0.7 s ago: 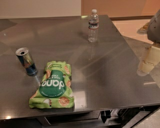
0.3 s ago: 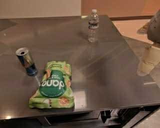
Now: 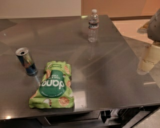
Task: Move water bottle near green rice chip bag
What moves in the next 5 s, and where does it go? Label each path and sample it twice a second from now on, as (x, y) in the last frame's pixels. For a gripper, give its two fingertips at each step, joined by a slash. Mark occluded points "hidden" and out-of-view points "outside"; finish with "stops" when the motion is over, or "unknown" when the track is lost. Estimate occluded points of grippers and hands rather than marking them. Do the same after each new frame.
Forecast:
robot gripper: (141, 73)/(138, 31) (132, 64)/(133, 29) (122, 57)/(127, 26) (110, 50)/(121, 23) (102, 44)/(114, 20) (96, 39)/(109, 18) (92, 35)/(105, 16) (89, 32)/(102, 14) (85, 31)/(99, 14) (87, 28)/(94, 17) (89, 27)/(92, 20)

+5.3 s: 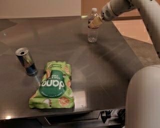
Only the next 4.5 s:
clear water bottle: (93, 26) (90, 27) (85, 33) (79, 40) (76, 47) (74, 51) (74, 54) (74, 56) (74, 56) (74, 54)
robot gripper: (89, 26)/(92, 19) (86, 28)/(89, 21) (82, 34)/(85, 26) (77, 42)/(79, 33) (73, 49)/(76, 40) (72, 55)/(74, 45) (72, 57)/(74, 47) (72, 59)/(74, 49) (72, 60)/(74, 49) (76, 66)/(74, 43)

